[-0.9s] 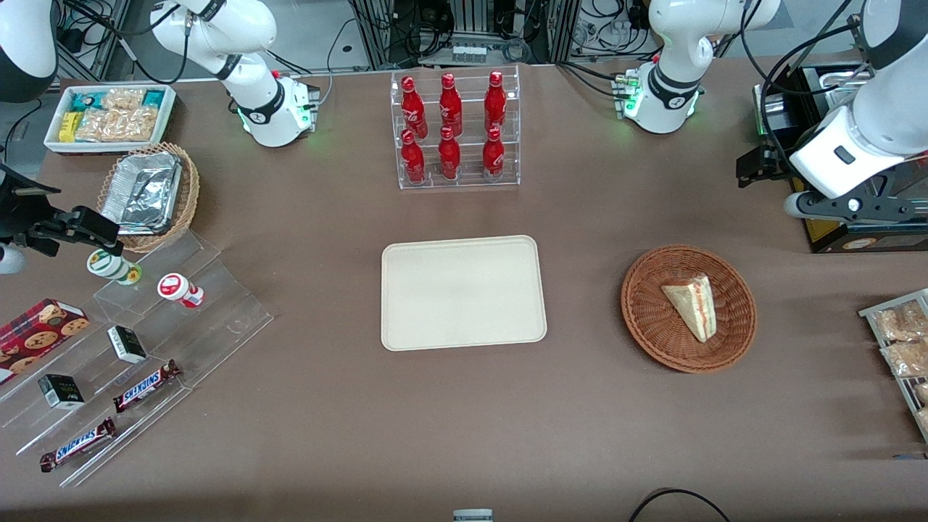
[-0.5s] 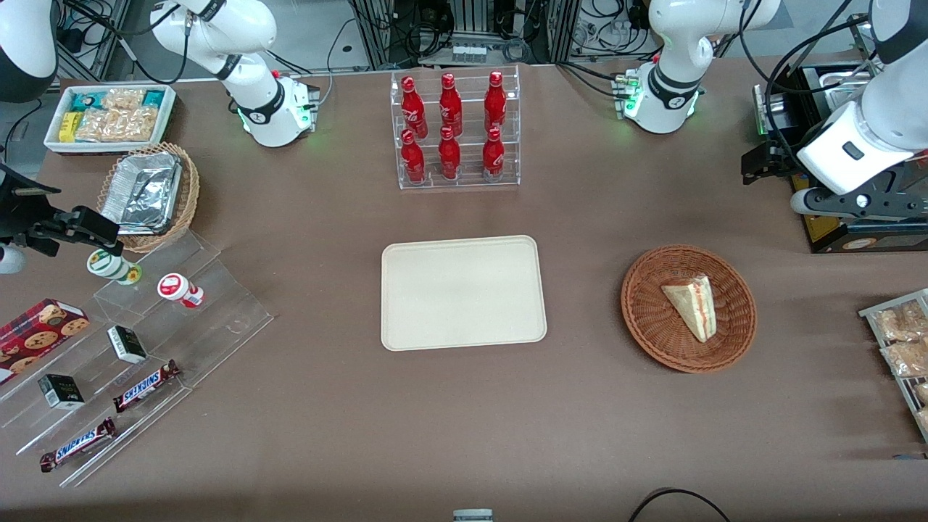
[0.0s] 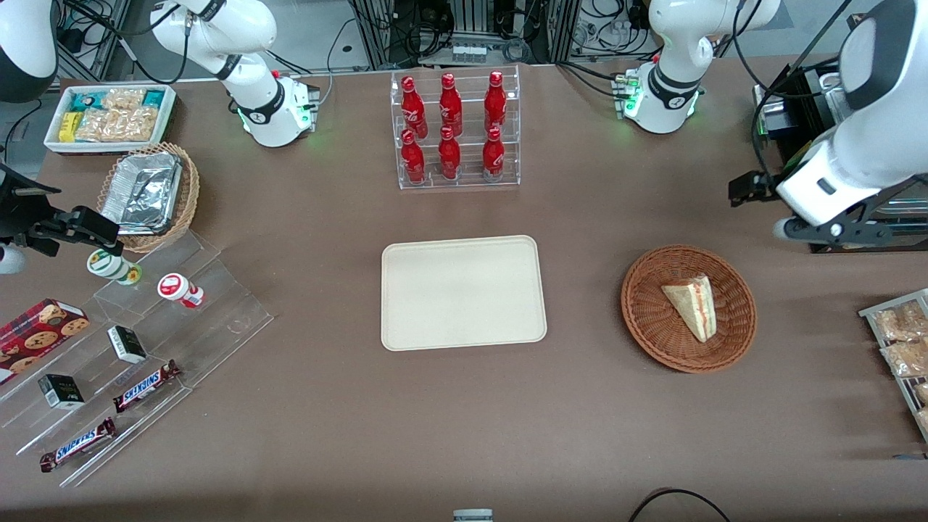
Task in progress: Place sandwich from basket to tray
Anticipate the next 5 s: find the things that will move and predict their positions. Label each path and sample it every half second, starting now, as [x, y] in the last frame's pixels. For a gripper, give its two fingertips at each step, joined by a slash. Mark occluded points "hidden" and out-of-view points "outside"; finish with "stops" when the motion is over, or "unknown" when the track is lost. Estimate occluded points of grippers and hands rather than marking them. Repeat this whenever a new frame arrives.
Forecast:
triangular sandwich: [693, 306] [693, 306] [693, 306] [693, 306] [693, 306] [693, 306] [688, 305] [671, 304] [654, 302] [601, 296] [528, 286]
gripper: [734, 203]/[790, 206] [706, 243]/[755, 246] [695, 261]/[740, 263] [698, 275]/[741, 273] [694, 294]/[729, 278] [689, 299]/[720, 278] [679, 298]/[709, 279] [687, 293]/[699, 286] [671, 288]/[677, 285] [600, 269]/[606, 268] [533, 259]/[539, 259]

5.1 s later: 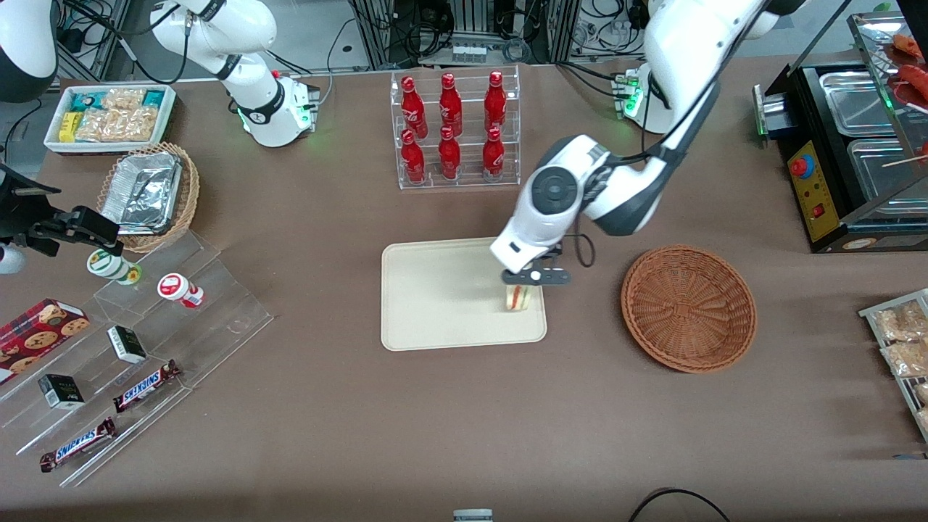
triangular sandwich: [516, 284] [474, 284] [464, 287] stops
gripper: [520, 259]/[527, 259] [471, 261]/[477, 261] [459, 268]/[465, 267] [459, 269]/[465, 268] [449, 273]/[474, 268] [443, 271]/[484, 263] [497, 283]/[541, 271] [570, 282]/[618, 275] [638, 265]/[689, 265] [702, 222]/[758, 225] [742, 182]/[800, 186]

